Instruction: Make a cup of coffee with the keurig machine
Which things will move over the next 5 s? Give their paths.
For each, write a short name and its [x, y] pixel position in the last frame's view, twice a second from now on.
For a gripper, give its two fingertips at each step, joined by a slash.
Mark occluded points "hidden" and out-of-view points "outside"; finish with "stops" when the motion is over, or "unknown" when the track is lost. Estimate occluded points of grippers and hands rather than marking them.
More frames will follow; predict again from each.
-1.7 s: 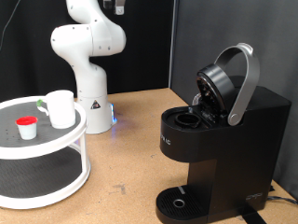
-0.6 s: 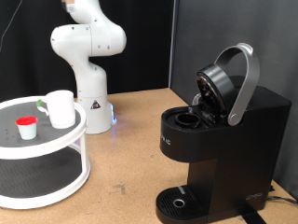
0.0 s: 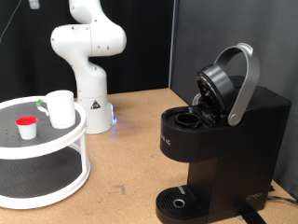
white coffee pod with red top: [27, 127] [27, 127] [27, 127] [27, 127] [27, 127] [27, 127] [27, 127] [27, 127] [27, 127] [27, 127] [25, 116]
gripper: [54, 12]/[53, 9] [28, 8]/[29, 3] [22, 8]/[23, 5] [23, 47]/[22, 42] [24, 60]/[22, 53] [22, 77]/[21, 68] [21, 103]/[20, 91] [25, 118]/[23, 105] [26, 125]/[25, 112] [26, 130]/[25, 116] [26, 128]/[25, 120]

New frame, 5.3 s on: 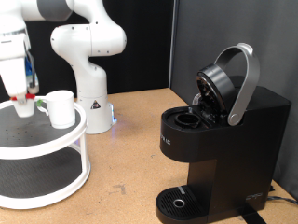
white coffee pod with red top: [24, 105] [41, 96] [66, 85] [87, 80] [119, 70] [149, 67] [173, 67] [175, 74] [180, 89] [184, 103] [186, 113]
gripper: [26, 123]/[26, 116] [21, 96]/[21, 95] [43, 92]/[43, 91] [66, 82]/[66, 81] [89, 77]/[89, 77] [122, 69]/[122, 68] [153, 66]/[152, 66] [176, 68]/[175, 67] [171, 77]/[170, 76] [178, 93]/[177, 92] [185, 105]/[184, 103]

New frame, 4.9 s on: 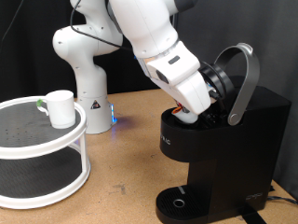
white coffee pod with red top: [186, 112] [186, 113] [186, 114] [186, 113] [186, 113] [186, 113] [186, 113] [188, 115] [189, 117] stops
gripper: [184, 102]/[183, 101] [185, 111]/[184, 110] [186, 112]/[184, 111] [191, 122]/[178, 110] [203, 115]/[183, 102] [201, 91]/[179, 80] [189, 91]/[167, 77] [184, 103]/[164, 86] [185, 113]/[166, 95] [186, 115]/[167, 97] [185, 117]/[166, 99]

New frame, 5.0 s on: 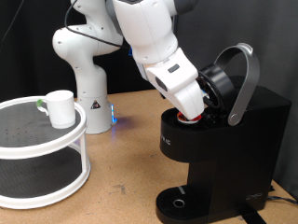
gripper: [185, 117]/[166, 99] [186, 117]/[167, 99] [194, 111]/[175, 98] [186, 104]/[169, 91] [182, 70]/[167, 61] [183, 35]/[168, 31] [204, 23]/[188, 21] [241, 19]/[219, 18] [268, 27]/[243, 23] [275, 44]/[255, 39] [261, 55]/[260, 55]

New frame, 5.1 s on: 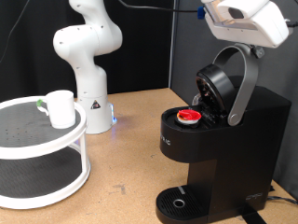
black keurig lid with silver handle: [227, 84] [226, 84] [218, 89] [210, 93] [203, 97] [201, 104] [200, 112] stops
gripper: [260, 56]/[259, 56] [255, 55]/[255, 55] [245, 43]/[245, 43] [230, 45]/[230, 45] [198, 56]/[198, 56] [176, 73]/[176, 73] [161, 106]/[161, 106] [160, 117]/[160, 117] [161, 113]/[161, 113] [160, 99]/[160, 99] [163, 85]/[163, 85]

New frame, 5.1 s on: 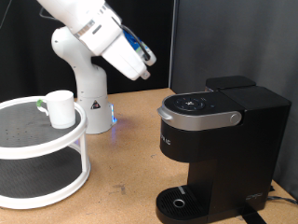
gripper: [163, 86]/[163, 86] [140, 74]/[140, 74] [116, 59]/[116, 59] [109, 55]/[109, 55] [83, 47]/[83, 47] [73, 45]/[73, 45] [48, 39]/[48, 39] [30, 33]/[30, 33] [32, 44]/[32, 44] [35, 68]/[35, 68] [42, 84]/[44, 81]

